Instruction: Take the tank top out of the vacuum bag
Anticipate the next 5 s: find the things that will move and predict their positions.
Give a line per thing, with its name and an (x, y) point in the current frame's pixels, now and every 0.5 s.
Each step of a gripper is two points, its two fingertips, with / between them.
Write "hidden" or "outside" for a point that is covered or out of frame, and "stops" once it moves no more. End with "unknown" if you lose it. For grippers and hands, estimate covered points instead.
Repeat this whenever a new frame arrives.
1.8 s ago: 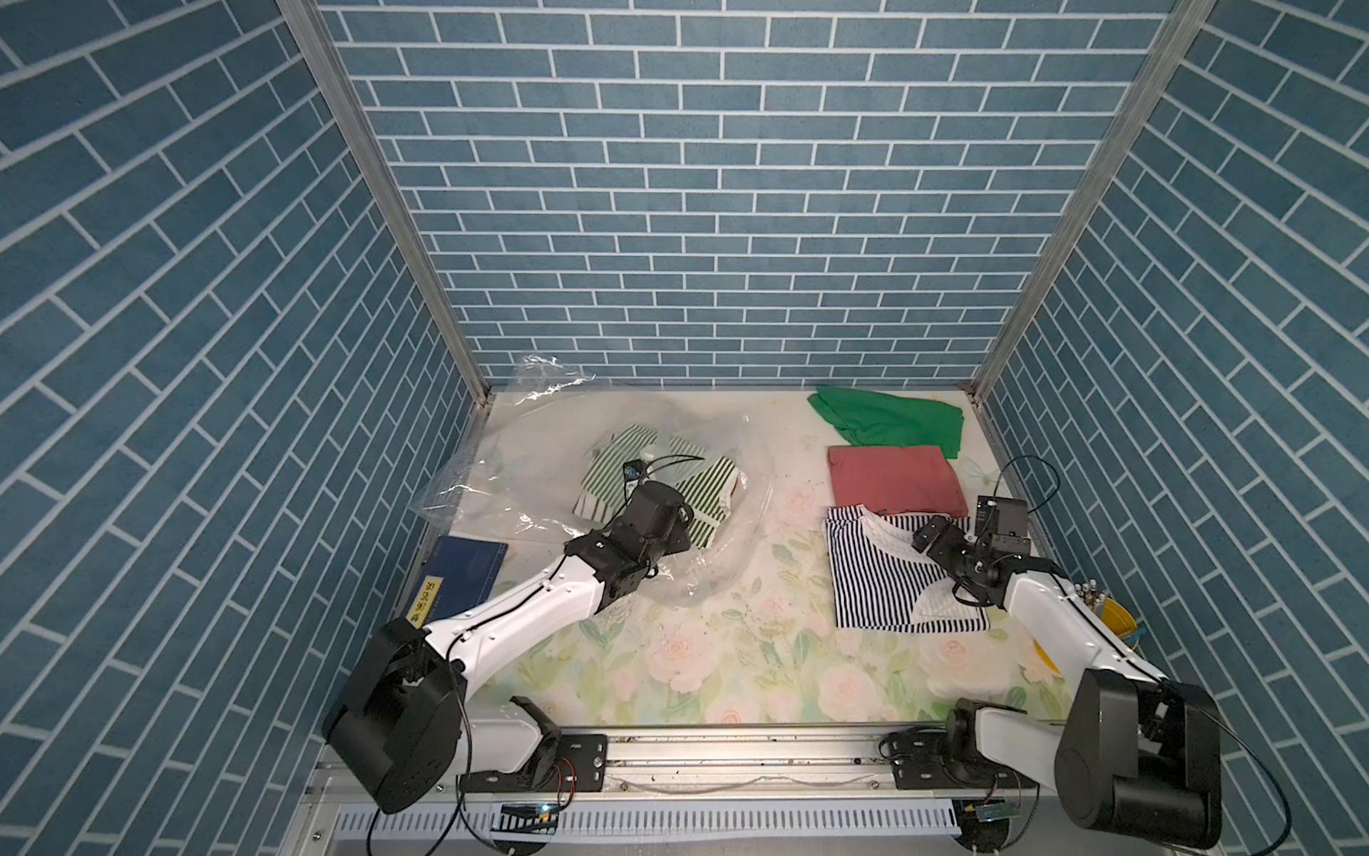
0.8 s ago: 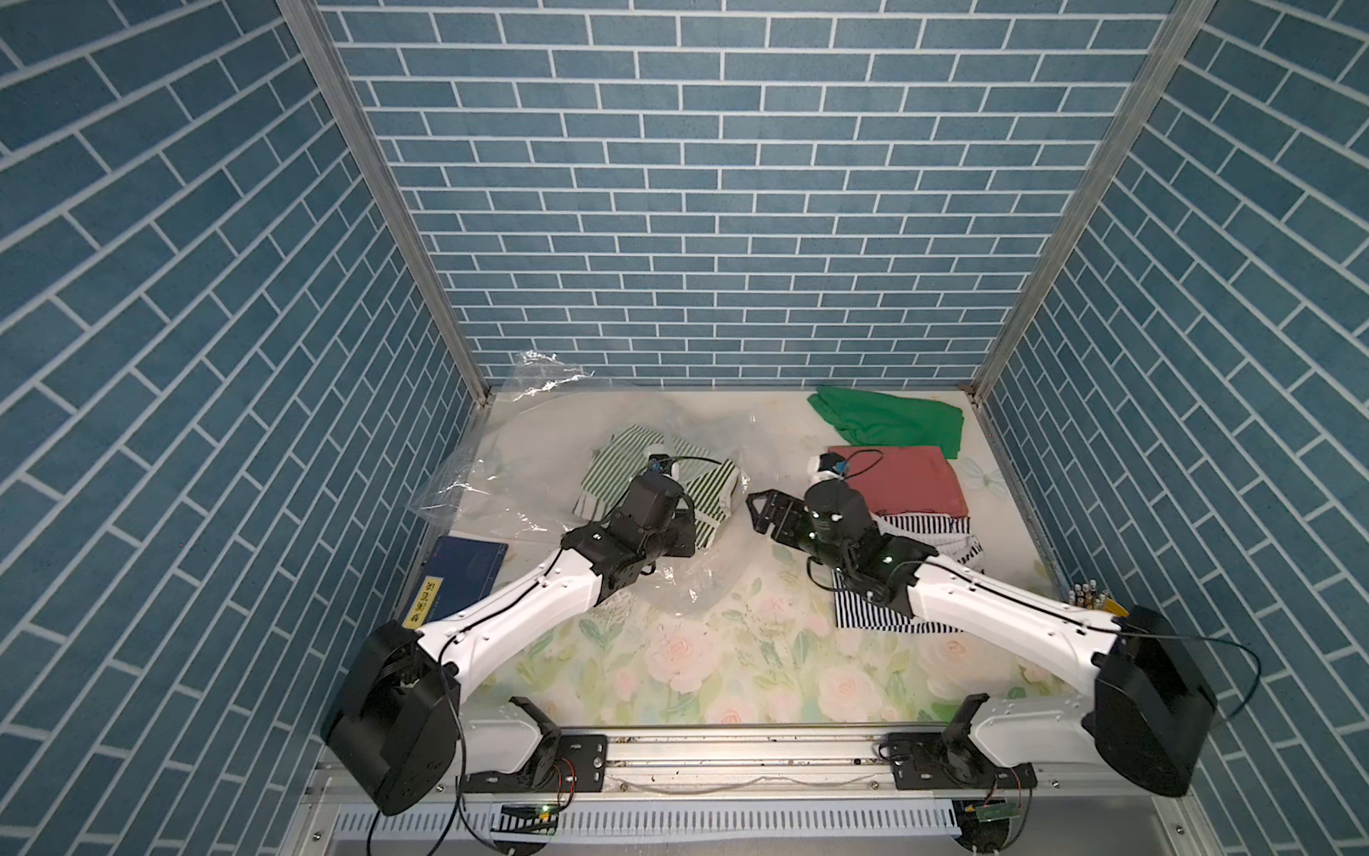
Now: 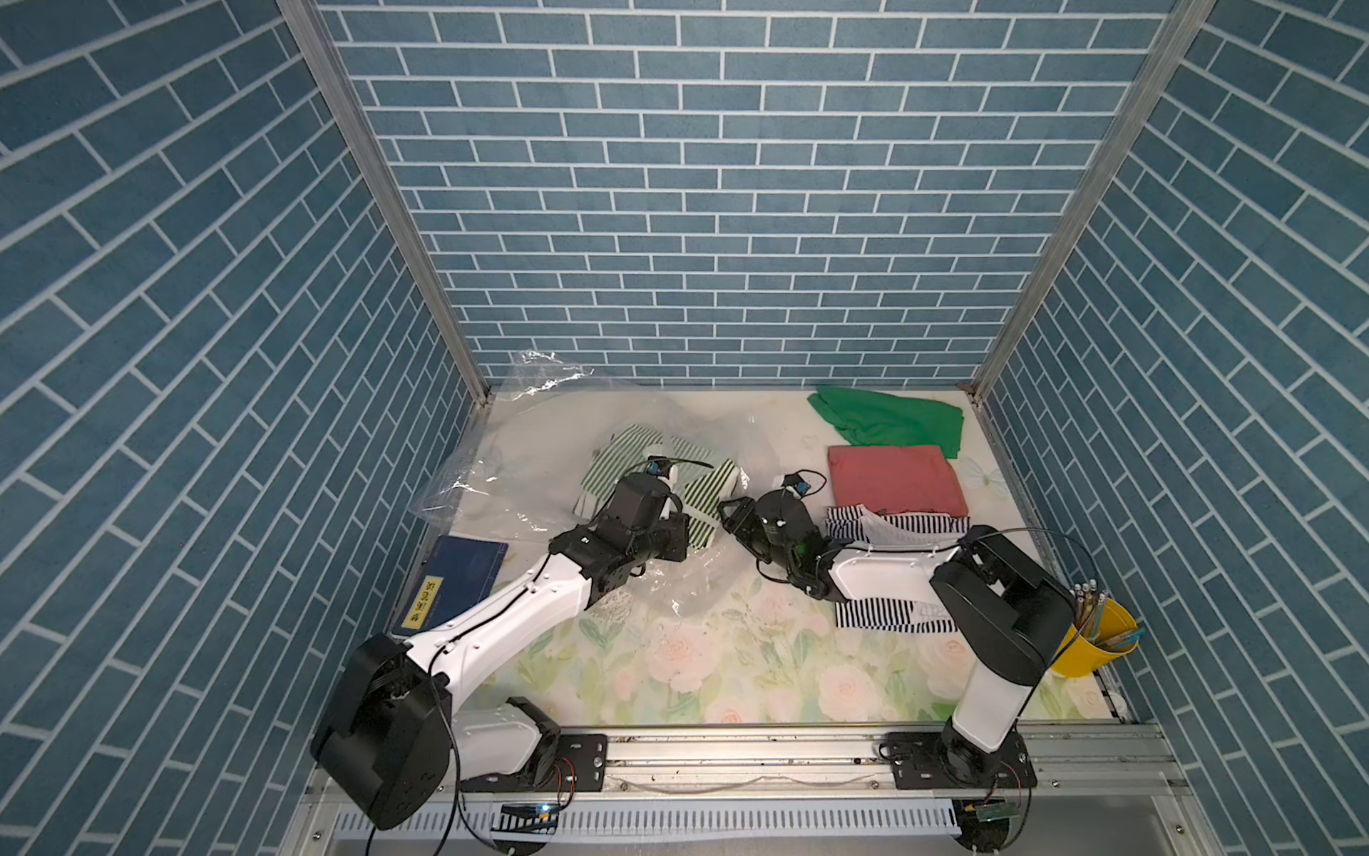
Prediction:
robot's right gripper: (722, 506)/(740, 523) (708, 511)/(725, 528) (698, 506)/(716, 523) (698, 500)/(716, 518) (696, 496)/(698, 497) (694, 489)/(705, 498) (703, 498)/(713, 505) (694, 489)/(701, 495) (689, 493)/(705, 507) (694, 501)/(697, 504) (696, 493)/(697, 494)

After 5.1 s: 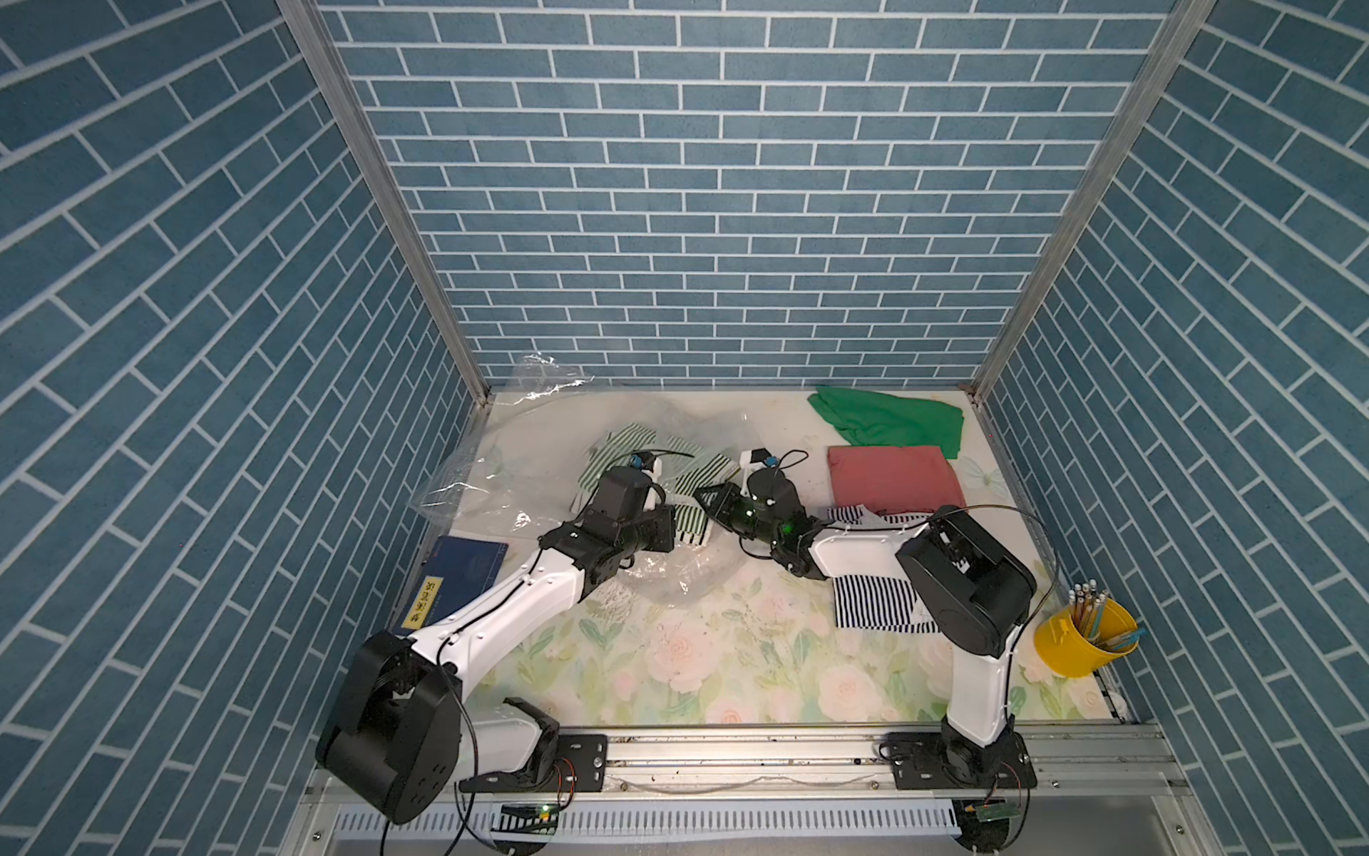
green and white striped tank top: (655, 479) (655, 479) (655, 479) (674, 488) (706, 513) (762, 523) (781, 495) (825, 478) (852, 469) (883, 461) (898, 470)
robot's left gripper: (669, 516)/(670, 516) (669, 516)/(670, 516) (669, 516)/(670, 516) (667, 517)/(667, 517) (662, 516)/(663, 516) (634, 515)/(635, 515) (615, 495)/(616, 495) (611, 479)/(611, 479) stops
robot's right gripper: (697, 493)/(702, 497) (687, 485)/(704, 498) (691, 483)/(692, 483) (711, 489)/(712, 490) (748, 533)/(750, 533) (829, 524)/(831, 525) (818, 456)/(819, 456) (875, 447)/(877, 448) (901, 441)/(903, 442) (933, 433)/(935, 433) (953, 447)/(955, 448)

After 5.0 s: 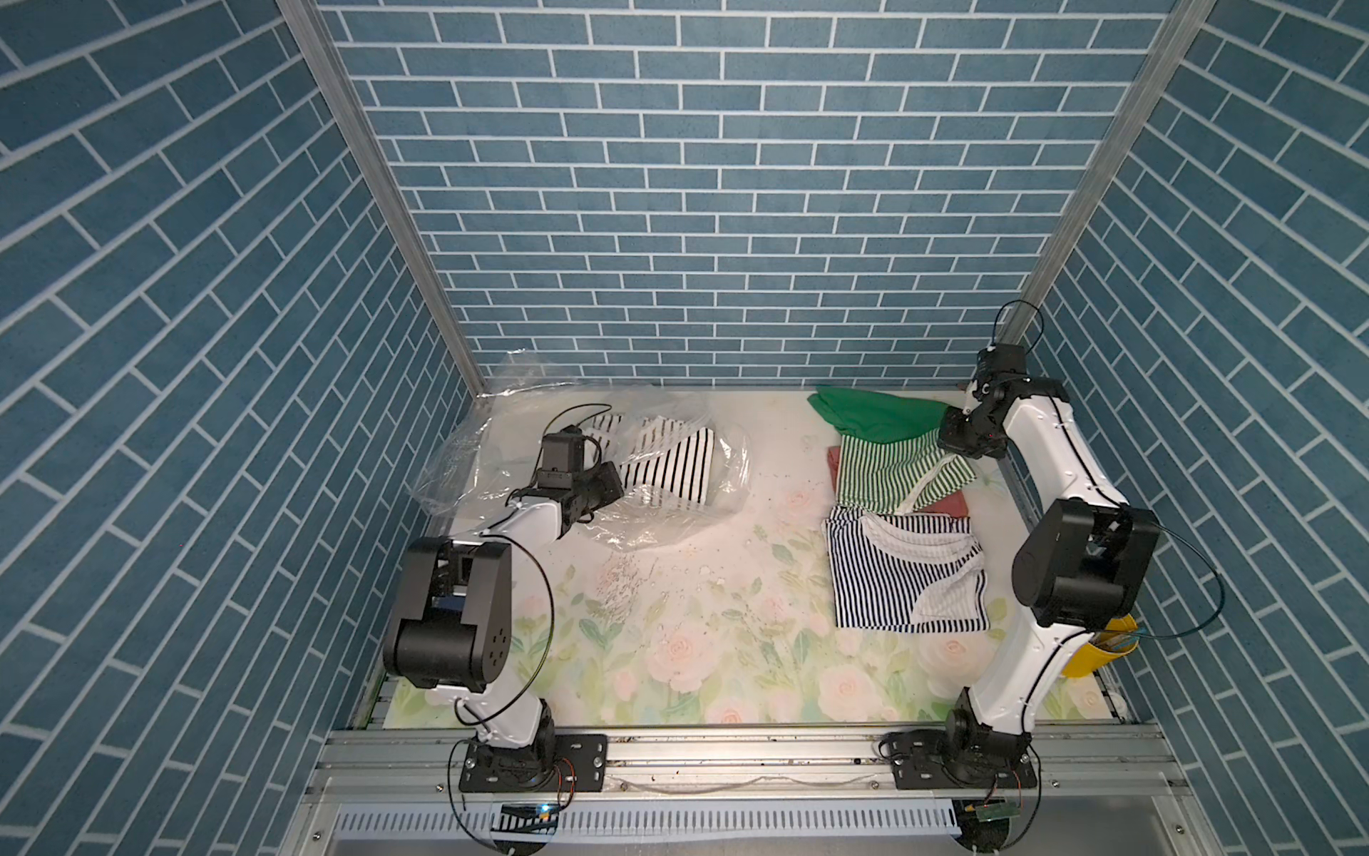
robot's right gripper: (953, 449)/(955, 449) (947, 454)/(988, 461) (865, 445)/(902, 452) (837, 484)/(851, 486) (848, 482)/(849, 482) (831, 492)/(848, 492) (797, 455)/(832, 458) (704, 469)/(730, 476) (701, 482)/(719, 493) (692, 484)/(698, 488) (691, 470)/(692, 470)

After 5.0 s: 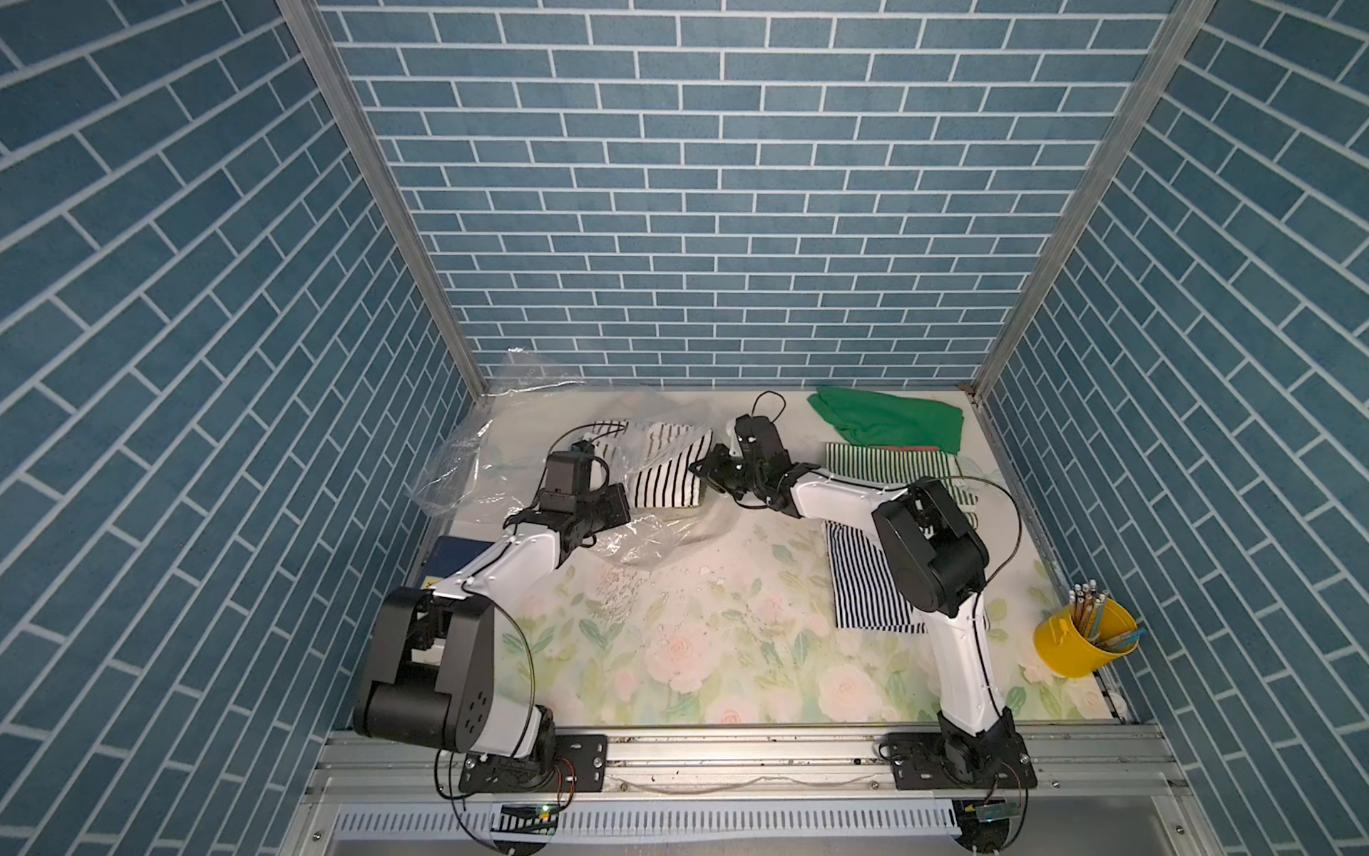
white top with black stripes: (650, 464) (636, 458) (646, 470) (644, 467) (638, 461) (641, 466) (640, 462) (641, 461) (658, 465) (717, 479) (776, 494)
robot's right gripper: (690, 468)/(691, 469) (652, 449)/(653, 449) (675, 485)/(686, 493) (670, 474)/(674, 477) (653, 453)/(659, 458) (657, 465)/(675, 480) (651, 457)/(662, 467) (654, 460)/(655, 460) (671, 445)/(672, 445) (722, 467)/(723, 467) (817, 473)/(817, 473)

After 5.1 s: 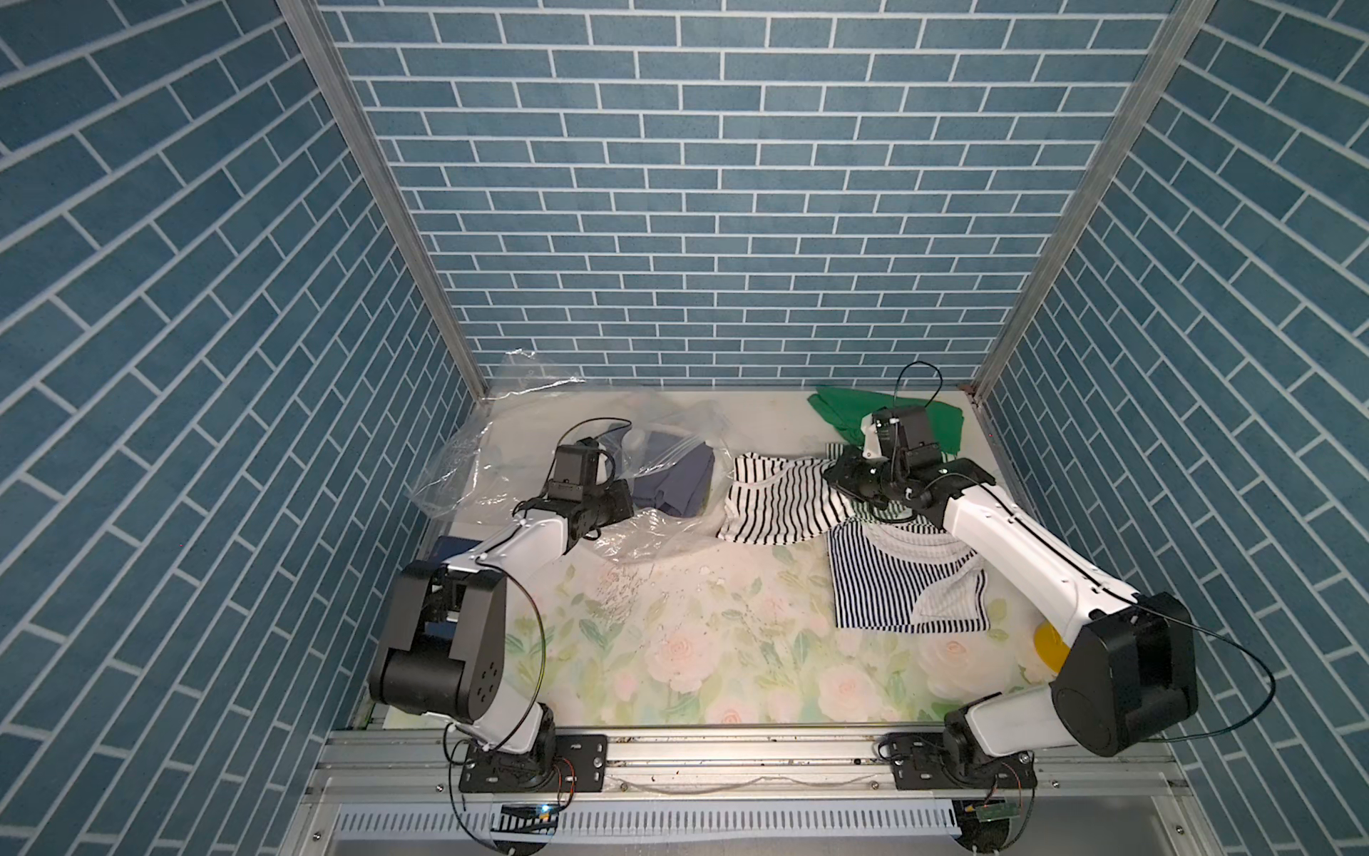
white top with black stripes: (787, 496) (833, 480) (835, 452) (840, 448) (851, 460) (866, 467) (880, 475) (895, 480) stops
robot's right gripper: (828, 475)/(828, 475) (860, 433)/(861, 433) (846, 390)/(847, 390) (855, 408)/(856, 409) (869, 404)/(870, 404) (902, 413)/(903, 413) (930, 446)/(931, 446) (956, 467)/(957, 468) (956, 462)/(970, 465) (944, 443)/(992, 452) (835, 463)/(870, 474)

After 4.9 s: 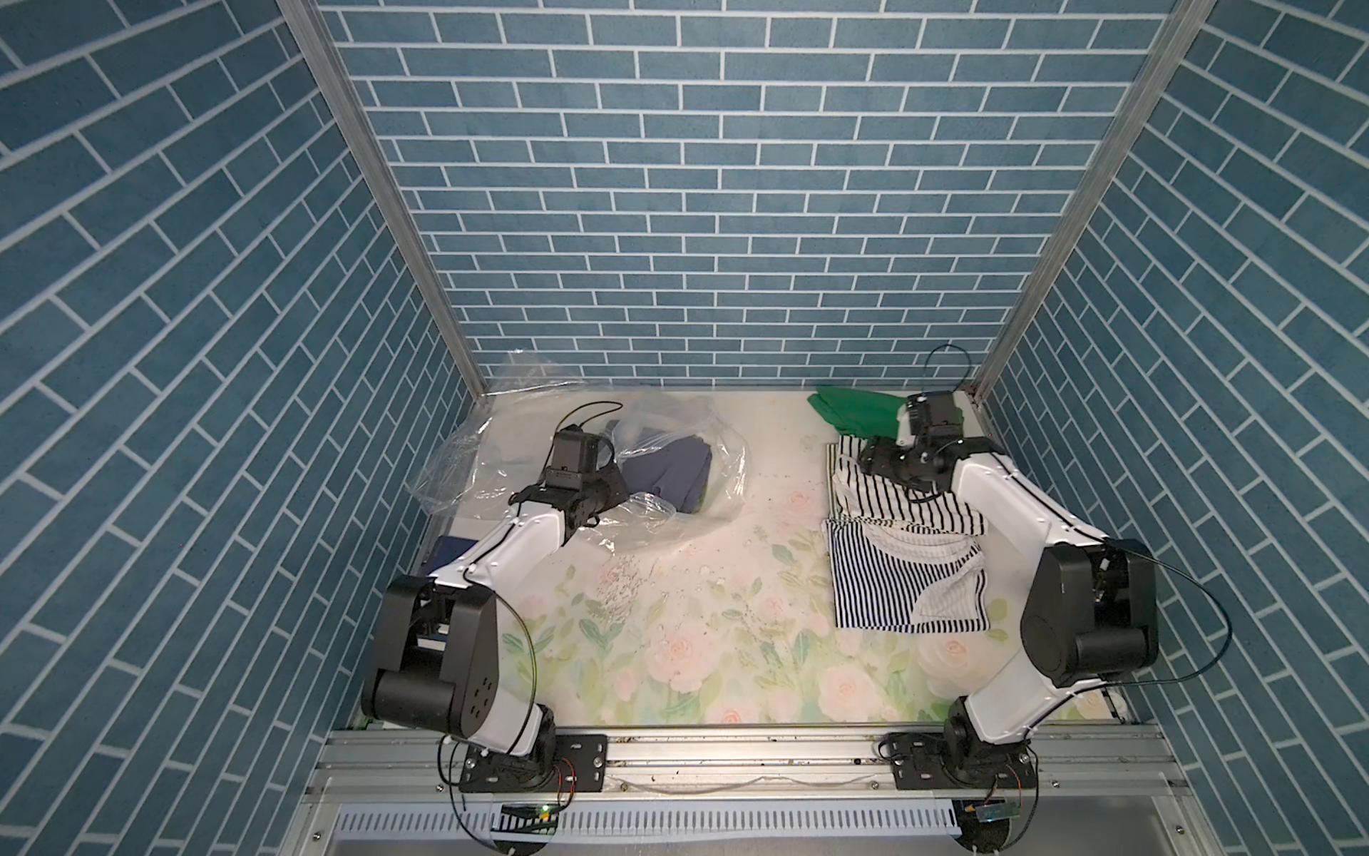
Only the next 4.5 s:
robot's left gripper: (614, 486)/(614, 486) (615, 508)/(615, 508) stops
robot's right gripper: (861, 460)/(897, 472) (715, 480)/(741, 488) (680, 488)/(702, 499) (683, 496)/(690, 500) (700, 499)/(714, 509) (688, 490)/(708, 504) (671, 468)/(681, 476) (673, 479)/(697, 496) (665, 477)/(679, 488) (664, 472)/(665, 473)

